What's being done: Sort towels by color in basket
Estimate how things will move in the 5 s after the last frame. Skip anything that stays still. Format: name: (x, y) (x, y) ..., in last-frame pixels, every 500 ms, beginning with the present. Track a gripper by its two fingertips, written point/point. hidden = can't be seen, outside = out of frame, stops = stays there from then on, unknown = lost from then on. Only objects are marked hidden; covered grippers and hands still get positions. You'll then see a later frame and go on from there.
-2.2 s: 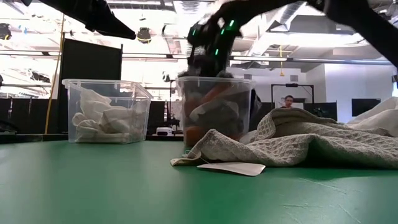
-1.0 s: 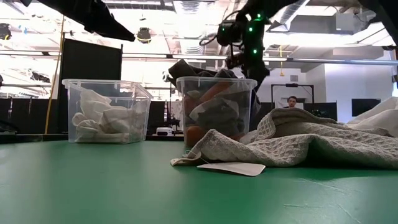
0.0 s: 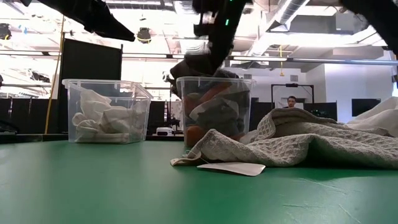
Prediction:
dark gray towel: (202, 74) (210, 86) (209, 83) (209, 84) (209, 89) (210, 85) (210, 85) (211, 90) (218, 86) stops
clear bin of dark towels: (216, 112) (216, 112) (216, 112) (216, 112) (217, 112) (220, 111) (221, 111) (222, 111) (228, 111) stops
robot's right gripper: (210, 73)/(210, 73) (211, 123)/(211, 123) (214, 74)/(216, 76) (212, 50)/(215, 54) (209, 119)/(211, 120) (209, 67)/(211, 70) (190, 59)/(194, 60) (205, 113)/(207, 113) (209, 92)/(211, 93) (190, 60)/(191, 63) (202, 88)/(203, 87)

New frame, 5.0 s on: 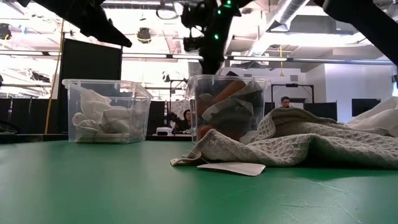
light gray waffle towel: (297, 144) (297, 144) (297, 144) (297, 144) (297, 144) (297, 144) (297, 144) (295, 144) (284, 145) (250, 123) (205, 101)
robot's left gripper: (131, 38)/(129, 35) (129, 35)/(127, 32) (121, 27)/(119, 23) (116, 36)/(114, 31) (131, 39)/(127, 32) (192, 41)/(187, 32) (260, 91)/(266, 85) (273, 107)/(284, 112) (251, 140)/(252, 142) (243, 69)/(243, 69) (198, 0)/(198, 0)
robot's right gripper: (202, 88)/(203, 87) (207, 127)/(207, 126) (206, 81)/(208, 82) (255, 60)/(257, 62) (284, 73)/(289, 73) (285, 92)/(290, 92) (297, 87)/(306, 85) (310, 86)/(320, 82) (308, 79)/(318, 77) (308, 76)/(317, 74) (304, 74)/(313, 73)

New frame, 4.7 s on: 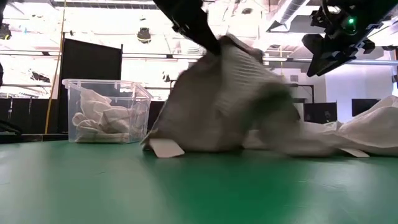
light gray waffle towel: (230, 109) (189, 96) (148, 82) (115, 74) (112, 84) (110, 95) (109, 100) (108, 98) (109, 101) (109, 103) (106, 99)
robot's left gripper: (222, 43)/(222, 43) outside (138, 7)/(139, 7) (124, 31)/(124, 31) (111, 69)/(111, 69) (107, 99)/(107, 100) (107, 101)/(106, 106) (116, 68)/(116, 69) (118, 98)/(118, 99) (113, 121)/(115, 123) (114, 86)/(117, 88)
robot's right gripper: (307, 75)/(316, 74) (304, 74)/(313, 73) (302, 74)/(311, 73) (302, 73)/(311, 73) (299, 73)/(308, 72) stops

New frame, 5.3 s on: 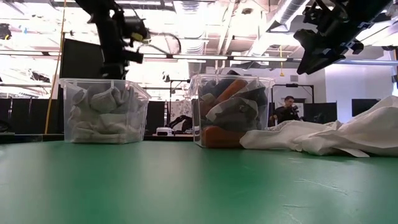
light gray waffle towel: (106, 99) (101, 106) (101, 104) (101, 102) stops
white towel: (345, 131) (345, 131) (345, 131) (345, 131) (345, 131) (314, 107) (283, 84) (203, 45) (199, 41) (195, 37) (195, 35)
robot's left gripper: (122, 87)/(120, 90) (103, 116)/(95, 120) (119, 72)/(117, 76) (148, 37)/(146, 32) (147, 34)/(145, 30) (130, 30)/(128, 25) (141, 15)/(136, 9) (163, 10)/(158, 2) (186, 9)/outside outside outside
robot's right gripper: (297, 73)/(305, 72) (295, 72)/(304, 72) (297, 75)/(305, 75) (295, 92)/(298, 94) (307, 129)/(308, 125) (312, 156)/(312, 154) (250, 59)/(250, 59) outside outside outside outside

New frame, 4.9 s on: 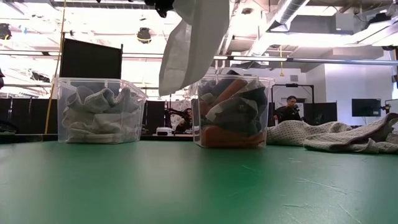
white towel: (195, 35) (194, 35) (165, 36) (146, 45) (127, 54) (107, 54) (92, 45) (115, 58) (117, 67) (118, 75) (112, 83)
robot's left gripper: outside outside outside outside (126, 21)/(126, 21) (103, 2)/(103, 2) outside (130, 19)/(130, 19) (140, 25)/(140, 25) (115, 64)/(115, 64) (96, 91)/(96, 91)
robot's right gripper: outside outside outside (221, 8)/(226, 18) (222, 3)/(226, 14) outside/(226, 11) outside/(225, 9) outside/(225, 6) outside/(227, 2) stops

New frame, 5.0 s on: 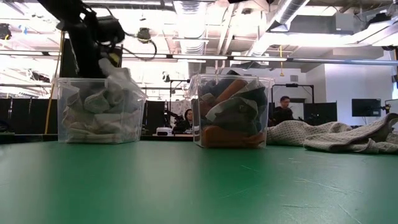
white towel: (112, 83) (111, 88) (109, 82) (109, 81) (108, 80) (107, 85) (106, 89) (105, 90) stops
robot's left gripper: (96, 91)/(96, 91) (100, 109)/(101, 111) (101, 81)/(102, 86) (100, 49)/(102, 52) (107, 51)/(107, 50) (115, 85)/(117, 85) (105, 110)/(109, 111) (110, 93)/(113, 95) (103, 117)/(105, 121) (110, 68)/(111, 69) (105, 96)/(101, 97)
robot's right gripper: outside/(228, 1) outside/(229, 7) outside/(229, 5) outside/(228, 3) outside/(227, 4) outside outside outside stops

